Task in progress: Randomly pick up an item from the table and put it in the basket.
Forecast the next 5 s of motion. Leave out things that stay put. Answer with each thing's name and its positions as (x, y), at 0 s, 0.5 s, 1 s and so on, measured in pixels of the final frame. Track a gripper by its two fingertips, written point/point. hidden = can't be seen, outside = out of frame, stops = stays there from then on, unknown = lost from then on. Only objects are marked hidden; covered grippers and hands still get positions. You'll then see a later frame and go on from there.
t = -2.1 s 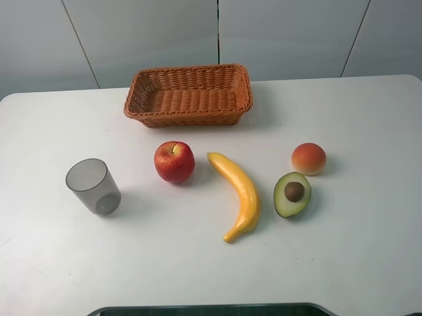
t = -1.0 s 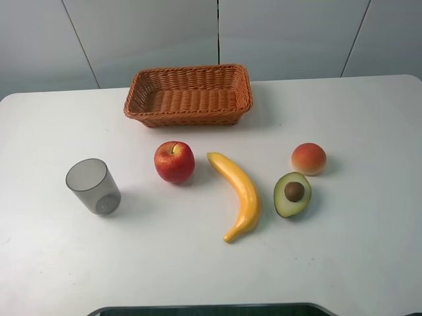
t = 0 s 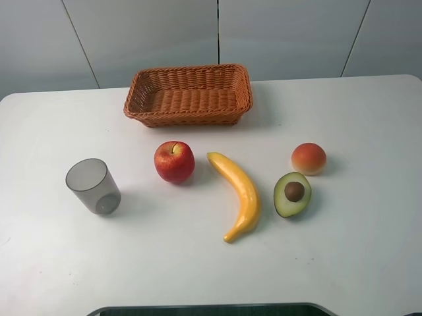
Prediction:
red apple: (174, 162) (174, 162) (174, 162) (174, 162) (174, 162) (174, 162) (174, 162) (174, 162) (175, 161) (175, 157) (176, 136)
black robot gripper: outside (385, 165)/(410, 159) (278, 179)/(314, 159) (180, 174)/(205, 145) (152, 175)/(179, 145) (153, 176)/(179, 147) (165, 173)/(186, 144) (165, 181)/(185, 150) (166, 178)/(185, 150) (165, 174)/(187, 146) (159, 150)/(194, 126)

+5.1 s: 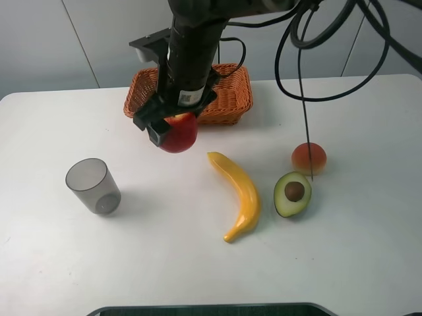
red apple: (176, 131) (197, 77) (207, 66) (209, 77) (208, 91) (210, 90) (210, 84) stops
black robot gripper: (158, 145)/(195, 121) (175, 81)/(219, 75) (187, 67)/(228, 65) (189, 74)/(229, 71) (187, 81)/(229, 78) (184, 82)/(227, 79) (186, 78)/(232, 72) (230, 89)/(280, 80) (332, 105)/(392, 96) outside outside

